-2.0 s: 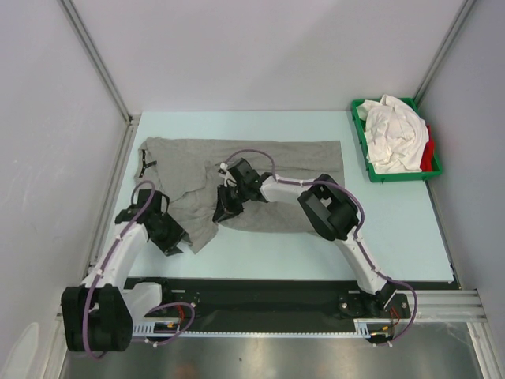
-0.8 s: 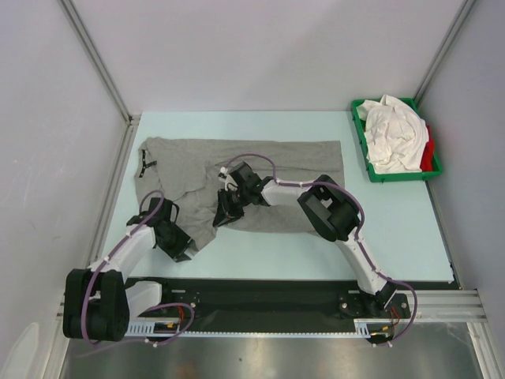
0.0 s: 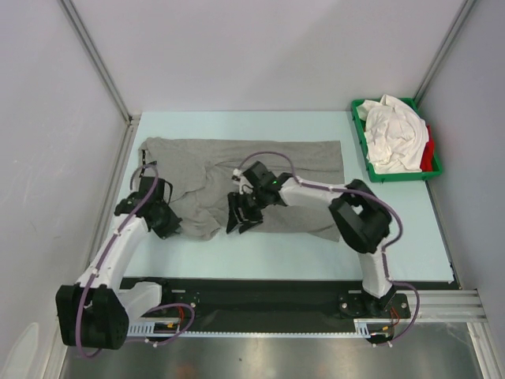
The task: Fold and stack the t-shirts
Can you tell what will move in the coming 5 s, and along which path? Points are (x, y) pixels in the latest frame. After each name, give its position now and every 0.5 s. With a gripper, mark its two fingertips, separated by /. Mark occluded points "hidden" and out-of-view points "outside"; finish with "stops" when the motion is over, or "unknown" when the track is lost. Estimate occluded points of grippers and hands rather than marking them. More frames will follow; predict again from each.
robot's left gripper: (179, 232)/(179, 232) (169, 208)/(169, 208) (173, 208)/(173, 208) (167, 207)/(167, 207) (159, 199)/(159, 199) stops
robot's right gripper: (228, 231)/(240, 231) (306, 211)/(312, 217) (338, 223)/(344, 229) (339, 221)/(346, 227) (344, 215)/(353, 222) (338, 217)/(344, 224) (336, 221)/(339, 225) (339, 218)/(339, 218) (339, 213)/(340, 214) (333, 220)/(339, 225) (337, 222)/(337, 222)

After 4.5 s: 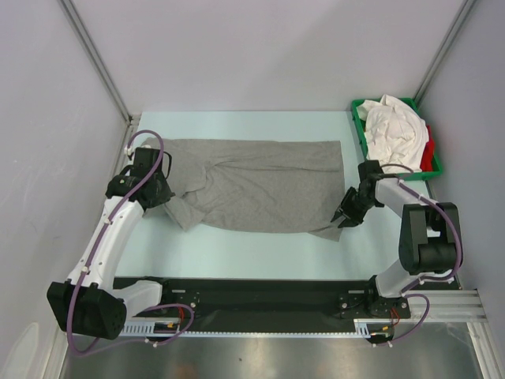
robot's left gripper: (163, 198)/(163, 198) (163, 198)/(163, 198) (162, 198)/(162, 198) (162, 198)/(162, 198) (160, 197)/(160, 197) stops
robot's right gripper: (333, 221)/(339, 225) (337, 220)/(337, 220) (336, 208)/(336, 208) (331, 229)/(331, 229) (336, 228)/(336, 228) (332, 233)/(334, 234) (337, 207)/(341, 210) (336, 194)/(338, 195) (335, 193)/(335, 193) (340, 194)/(340, 194) (348, 191)/(348, 191)

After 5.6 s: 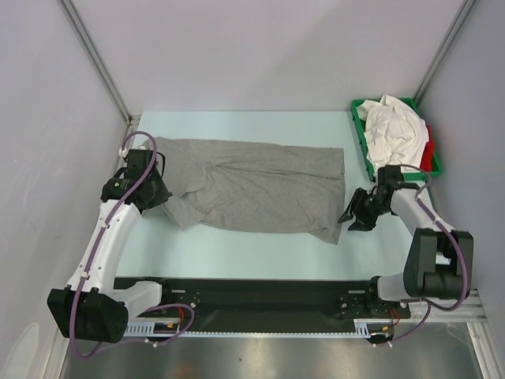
grey t-shirt: (241, 186) (241, 186) (241, 186) (241, 187) (241, 186) (241, 182) (239, 174) (239, 172) stops
robot's left gripper: (163, 198)/(163, 198) (164, 199)/(164, 199) (163, 200)/(163, 200) (151, 209)/(151, 209) (147, 216)/(147, 216) (153, 176)/(153, 176) (164, 144)/(164, 144) (163, 133)/(163, 133) (149, 132)/(149, 132) (161, 133)/(161, 133) (156, 133)/(166, 129)
robot's right gripper: (339, 221)/(348, 228) (327, 240)/(336, 248) (330, 238)/(332, 240) (338, 245)/(338, 245) (338, 242)/(338, 242) (336, 220)/(336, 220) (338, 196)/(338, 196) (338, 188)/(338, 188) (336, 182)/(336, 182) (336, 182)/(336, 182) (336, 181)/(342, 185)

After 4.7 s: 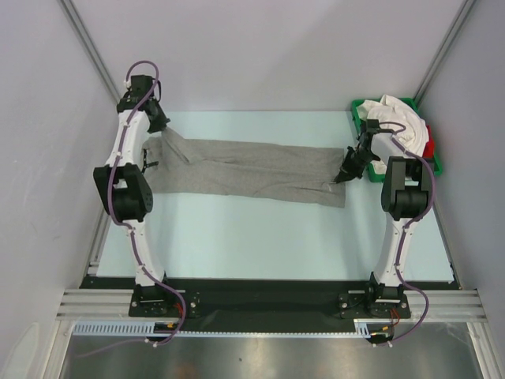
grey t-shirt: (239, 170) (239, 170) (239, 170) (239, 170) (239, 170) (240, 171) (240, 174) (241, 178) stops
robot's left gripper: (162, 129)/(162, 129) (142, 154)/(157, 147) (132, 202)/(144, 188) (141, 203)/(150, 188) (141, 195)/(147, 186) (140, 187)/(140, 187) (134, 197)/(134, 197) (125, 201)/(136, 191) (174, 170)/(186, 161) (183, 176)/(192, 168) (188, 180)/(192, 175)
robot's right gripper: (336, 182)/(336, 182) (338, 181)/(350, 189) (330, 200)/(344, 212) (330, 196)/(341, 206) (334, 198)/(344, 206) (342, 204)/(342, 204) (352, 209)/(352, 209) (351, 206)/(364, 214) (341, 190)/(356, 198) stops

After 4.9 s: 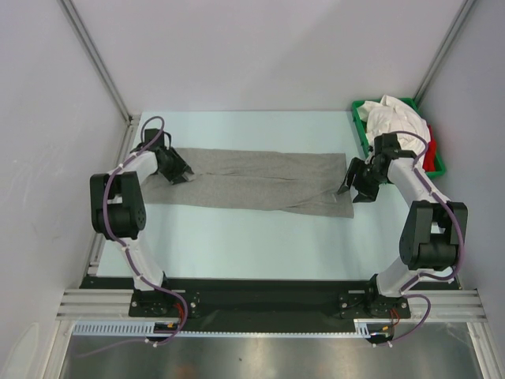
robot's left gripper: (186, 180)/(192, 173) (194, 171)/(194, 171) (199, 168)/(199, 168) (202, 173)/(202, 173) (181, 166)/(190, 161) (169, 158)/(179, 153) (177, 158)/(184, 154) (182, 156)/(182, 156) stops
robot's right gripper: (339, 193)/(353, 200) (339, 193)/(353, 200) (338, 192)/(352, 200) (329, 188)/(343, 195) (278, 151)/(285, 158) (205, 153)/(211, 163) (202, 164)/(208, 176) (203, 171)/(211, 183) (200, 171)/(207, 182) stops

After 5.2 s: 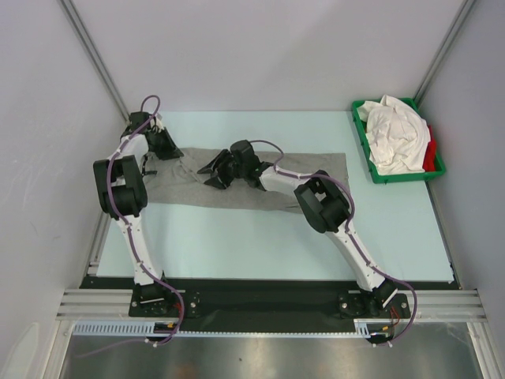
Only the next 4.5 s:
robot's left gripper: (183, 155)/(183, 155) (182, 152)/(182, 152) (181, 153)/(181, 153) (175, 153)/(175, 153) (162, 175)/(162, 175) (160, 174)/(160, 174) (155, 176)/(158, 174) (169, 165)/(172, 162) (178, 170)/(181, 168) (164, 165)/(173, 157)
robot's right gripper: (199, 174)/(205, 183) (199, 178)/(203, 184) (198, 177)/(199, 177) (204, 184)/(204, 184) (200, 191)/(200, 192) (199, 191)/(200, 193) (200, 192)/(203, 196) (202, 169)/(204, 172) (194, 193)/(195, 193) (209, 182)/(214, 187)

